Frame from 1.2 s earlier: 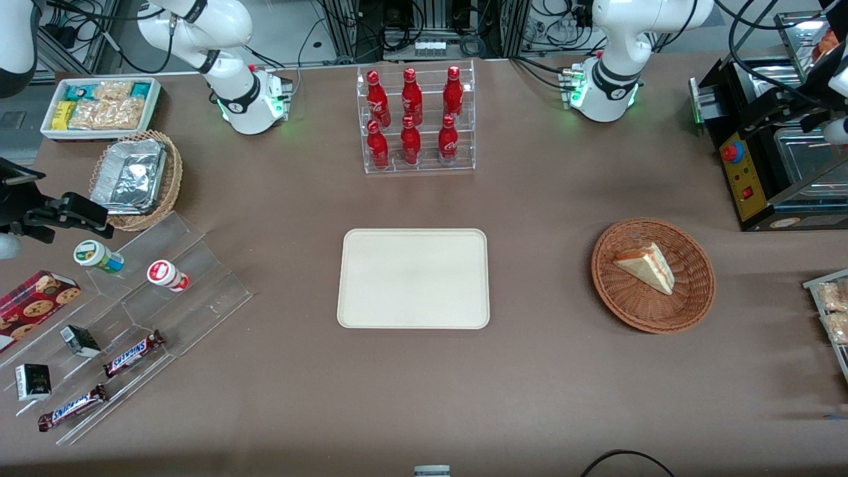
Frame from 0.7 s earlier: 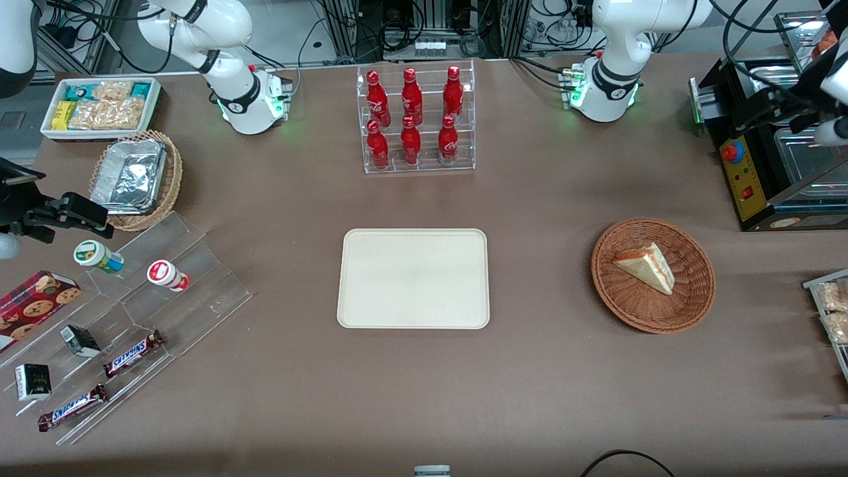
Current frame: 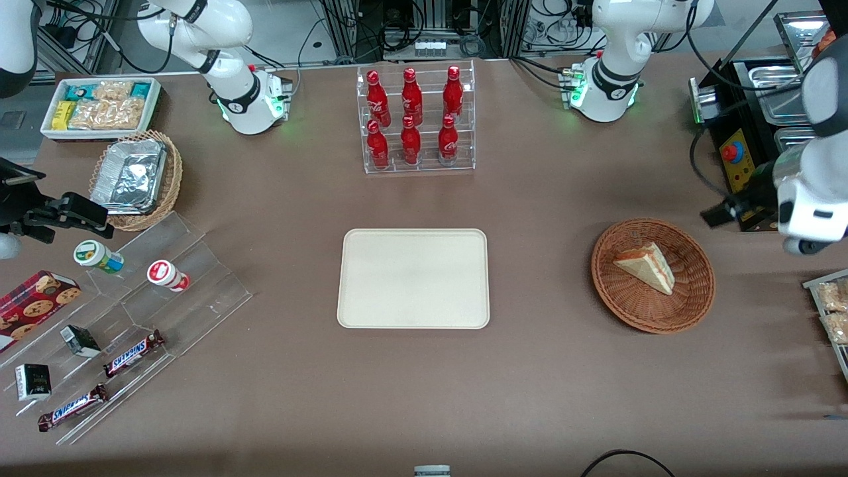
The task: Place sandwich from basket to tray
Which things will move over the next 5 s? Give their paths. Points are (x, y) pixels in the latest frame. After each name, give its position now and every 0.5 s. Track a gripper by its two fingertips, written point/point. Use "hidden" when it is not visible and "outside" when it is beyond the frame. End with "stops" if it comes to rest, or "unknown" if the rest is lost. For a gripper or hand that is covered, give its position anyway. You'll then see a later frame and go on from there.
triangular sandwich: (647, 268) (647, 268) (647, 268) (647, 268) (647, 268) (648, 269) (651, 263) (643, 241) (594, 231) (543, 239) (493, 250)
gripper: (706, 215)/(746, 188) (681, 266)/(692, 229) (660, 264)/(671, 230) (652, 266)/(664, 235) (643, 267)/(654, 238) (643, 265)/(650, 245) (650, 258)/(654, 249) (647, 228)/(651, 223) (591, 215)/(597, 211) (507, 215)/(513, 212) (457, 231)/(464, 230)

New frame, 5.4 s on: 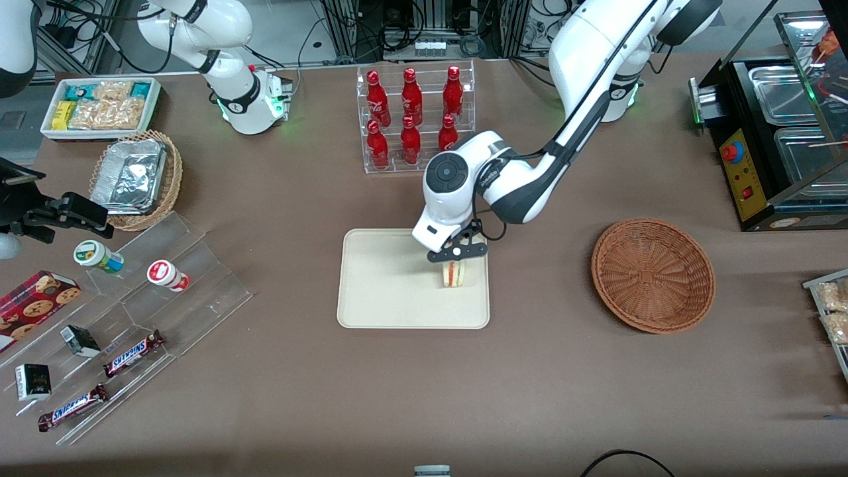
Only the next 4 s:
gripper: (451, 243)/(457, 242) (452, 252)/(458, 251) (448, 257)/(461, 255) (437, 259)/(472, 254) (449, 243)/(487, 232) (487, 219)/(528, 200) (550, 206)/(593, 182) (631, 198)/(677, 177) (697, 172)/(746, 160)

